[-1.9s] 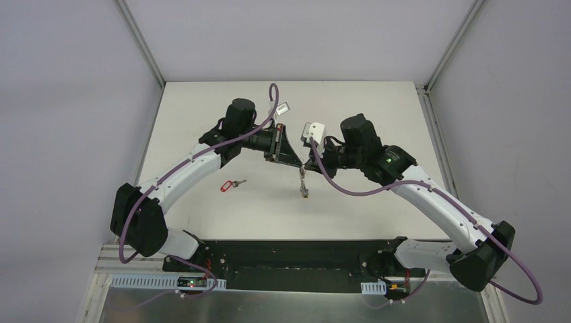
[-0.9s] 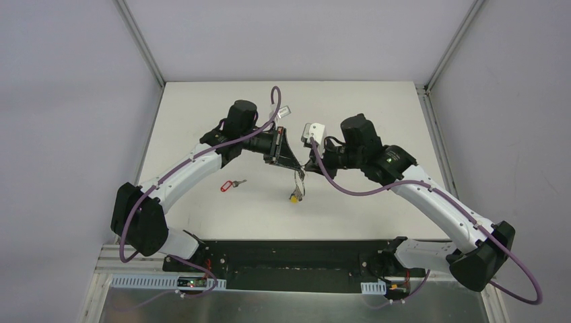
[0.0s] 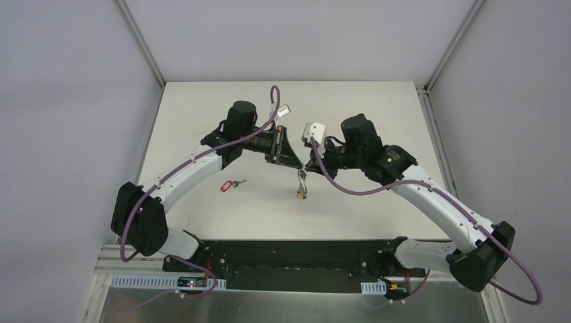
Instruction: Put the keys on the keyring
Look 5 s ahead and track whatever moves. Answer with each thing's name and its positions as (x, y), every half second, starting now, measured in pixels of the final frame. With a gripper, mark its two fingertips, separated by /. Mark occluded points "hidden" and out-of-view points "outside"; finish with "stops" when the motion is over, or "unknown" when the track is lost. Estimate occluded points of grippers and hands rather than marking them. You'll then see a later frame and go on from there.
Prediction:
key with yellow tag: (301, 195) (299, 195) (297, 195) (300, 197) (301, 197) (299, 197) (304, 196) (308, 194) (308, 194) (303, 202) (312, 199)
robot's left gripper: (303, 164)/(304, 164) (304, 165)/(304, 165) (304, 165)/(304, 165) (304, 168)/(304, 168) (304, 169)/(304, 169) (305, 168)/(305, 168) (307, 166)/(307, 166) (309, 163)/(309, 163) (309, 166)/(309, 166) (307, 172)/(307, 172) (300, 173)/(301, 176)

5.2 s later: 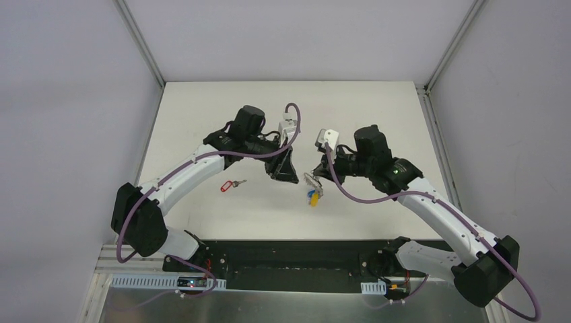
large metal keyring: (313, 182) (313, 183) (309, 186) (308, 188) (311, 185) (302, 183) (291, 177) (299, 177) (307, 171) (304, 169) (299, 172)
key with yellow tag: (315, 198) (316, 195) (308, 202) (301, 205) (309, 201) (306, 199) (296, 194) (305, 204) (306, 188) (301, 185) (288, 187)
key with blue tag: (311, 194) (314, 192) (307, 197) (303, 201) (310, 199) (309, 199) (298, 194) (306, 204) (305, 188) (304, 185) (294, 188)
key with black tag: (315, 176) (314, 177) (313, 180) (315, 182) (316, 179) (311, 175) (301, 172) (309, 176) (313, 174) (306, 175) (304, 166)
robot's left gripper: (298, 172)/(300, 179) (299, 161)/(302, 179) (303, 167)/(302, 187) (305, 167)/(304, 185) (310, 177)/(309, 186) (300, 179)/(300, 180) (288, 174)/(288, 175) (298, 176)/(298, 177) (308, 169)/(308, 170) (299, 160)/(301, 164) (267, 159)/(279, 173)
robot's right gripper: (314, 172)/(314, 172) (311, 173)/(311, 173) (312, 173)/(312, 173) (312, 172)/(312, 172) (314, 169)/(314, 169) (321, 169)/(321, 169) (321, 180)/(326, 169) (315, 180)/(320, 167) (315, 176)/(318, 169) (313, 171)/(313, 171) (301, 176)/(301, 176)

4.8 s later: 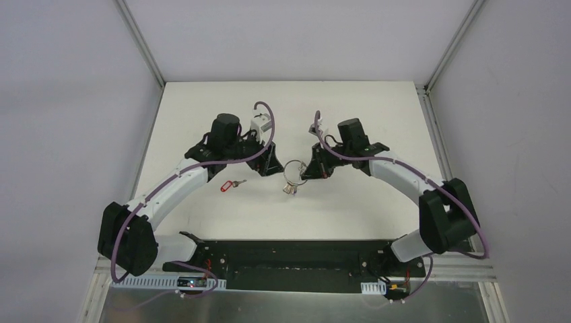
large metal keyring: (295, 172) (307, 173) (311, 173) (312, 174) (315, 175) (316, 167) (315, 167) (309, 172) (305, 177) stops
key with yellow tag: (288, 188) (287, 185) (288, 184) (288, 184) (289, 183) (295, 181) (296, 181) (301, 181) (313, 189) stops
key with blue tag: (294, 189) (294, 187) (295, 186) (295, 186) (296, 186) (304, 185) (305, 185) (310, 186) (303, 192) stops
key with black tag: (302, 169) (306, 161) (307, 159) (307, 160) (307, 160) (306, 158) (306, 158) (308, 159) (298, 185) stops
robot's left gripper: (273, 155)/(284, 167) (266, 162)/(278, 177) (279, 164)/(290, 173) (291, 170)/(300, 174) (299, 169)/(302, 170) (302, 170)/(303, 170) stops
robot's right gripper: (302, 177)/(302, 177) (314, 177)/(314, 177) (317, 174)/(324, 175) (328, 172)/(336, 171) (333, 171)/(340, 171) (334, 171)/(341, 171) (333, 171)/(340, 171) (330, 168)/(334, 165) (315, 172)/(317, 163) (307, 173)/(309, 164) (306, 170)/(307, 165)

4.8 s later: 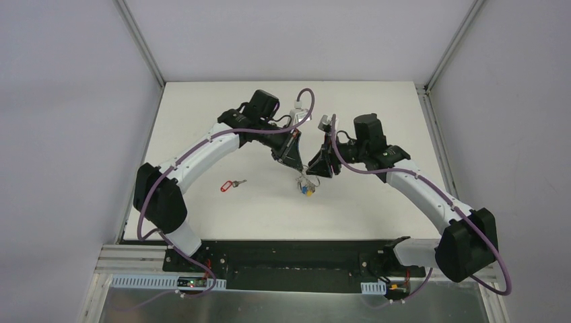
large metal keyring: (309, 179) (308, 178) (308, 176) (308, 173) (308, 170) (309, 168) (311, 168) (309, 173) (306, 178) (304, 182) (305, 177)
key with blue tag: (304, 188) (303, 189) (302, 190) (302, 188) (301, 187) (304, 183) (312, 179) (309, 184) (307, 189) stops
key with black tag: (301, 184) (298, 185) (295, 186) (295, 182) (295, 179) (296, 176) (300, 175) (296, 178) (292, 182) stops
robot's left gripper: (305, 167)/(305, 167) (305, 168)/(305, 168) (302, 160)/(303, 162) (298, 155)/(302, 162) (301, 153)/(305, 157) (304, 155)/(306, 157) (307, 156)/(307, 156) (305, 167)/(305, 167) (306, 172)/(306, 173) (306, 172)/(306, 173) (306, 165)/(308, 168)
robot's right gripper: (306, 171)/(308, 165) (306, 168)/(306, 168) (306, 167)/(306, 167) (308, 159)/(308, 159) (308, 155)/(308, 155) (308, 155)/(308, 155) (309, 158)/(311, 155) (309, 175)/(310, 163) (306, 180)/(306, 173) (304, 175)/(304, 175) (305, 172)/(305, 172)

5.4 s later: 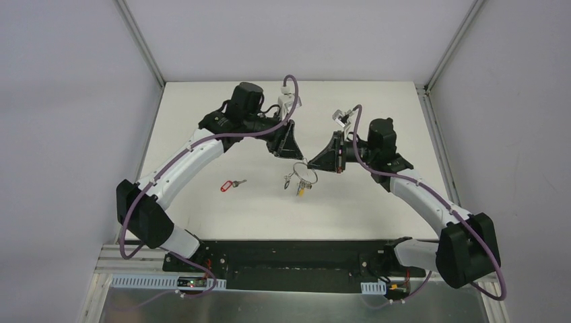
large metal keyring: (305, 172) (306, 163) (307, 158) (309, 157) (310, 157) (310, 157) (310, 157) (311, 156) (311, 156) (310, 160) (302, 169)
key with yellow tag: (302, 189) (305, 181) (302, 177) (305, 174) (307, 173) (307, 174) (308, 174) (308, 173) (308, 173) (309, 177) (306, 187)
key with blue tag: (307, 186) (304, 179) (307, 172) (309, 171) (310, 171) (310, 171) (311, 171) (311, 170) (311, 170) (310, 174) (303, 183)
key with black tag: (287, 181) (293, 173) (296, 168) (297, 166) (298, 165) (299, 166) (299, 165) (299, 164) (299, 164) (301, 169) (300, 181)
robot's left gripper: (301, 150)/(304, 155) (302, 141)/(308, 146) (308, 139)/(311, 141) (309, 138)/(311, 140) (310, 139)/(312, 140) (311, 139)/(312, 140) (312, 138)/(313, 139) (312, 138)/(313, 138) (313, 138)/(313, 139) (312, 141)/(313, 141) (306, 153)/(307, 153)
robot's right gripper: (307, 164)/(307, 164) (309, 152)/(309, 152) (310, 147)/(310, 147) (312, 146)/(312, 146) (312, 147)/(312, 147) (312, 147)/(312, 147) (312, 146)/(312, 146) (313, 145)/(313, 145) (313, 146)/(313, 146) (312, 147)/(313, 147) (313, 152)/(315, 150)

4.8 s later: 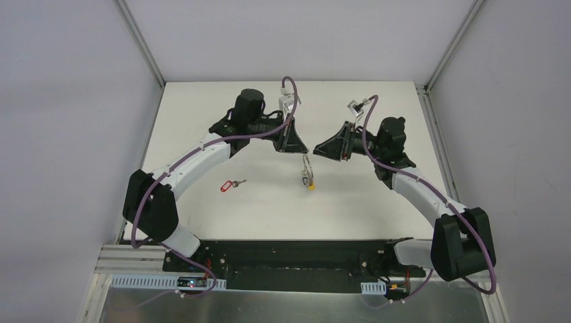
large metal keyring: (307, 166) (293, 175) (263, 191) (245, 209) (244, 215) (242, 215) (243, 213) (244, 211) (250, 206) (258, 194) (262, 190)
key with yellow tag: (310, 184) (298, 192) (267, 206) (252, 224) (255, 230) (244, 224) (244, 223) (245, 221) (256, 220) (261, 209) (263, 203)
key with blue tag: (307, 180) (297, 188) (265, 203) (250, 221) (256, 226) (243, 222) (243, 221) (244, 219) (255, 217) (260, 207) (261, 201)
key with black tag: (304, 178) (294, 188) (263, 201) (248, 218) (249, 225) (242, 221) (243, 220) (245, 218) (252, 217) (259, 205) (260, 199)
key with red tag: (232, 185) (232, 185) hidden hidden hidden hidden hidden hidden (283, 183) (300, 193) (313, 194)
robot's left gripper: (309, 149)/(309, 149) (298, 159)/(298, 160) (263, 174)/(263, 175) (245, 194)/(245, 195) (244, 198)/(244, 200) (244, 200)/(244, 201) (245, 200)/(245, 201) (246, 200)/(246, 201) (251, 191)/(251, 192) (262, 178)/(262, 180) (268, 174)/(268, 175)
robot's right gripper: (313, 150)/(314, 148) (313, 155)/(315, 153) (283, 149)/(288, 145) (235, 171)/(242, 164) (234, 192)/(239, 181) (230, 187)/(235, 177) (230, 186)/(232, 181) (238, 186)/(238, 185) (271, 180)/(271, 180) (305, 187)/(305, 187) (314, 194)/(314, 194)

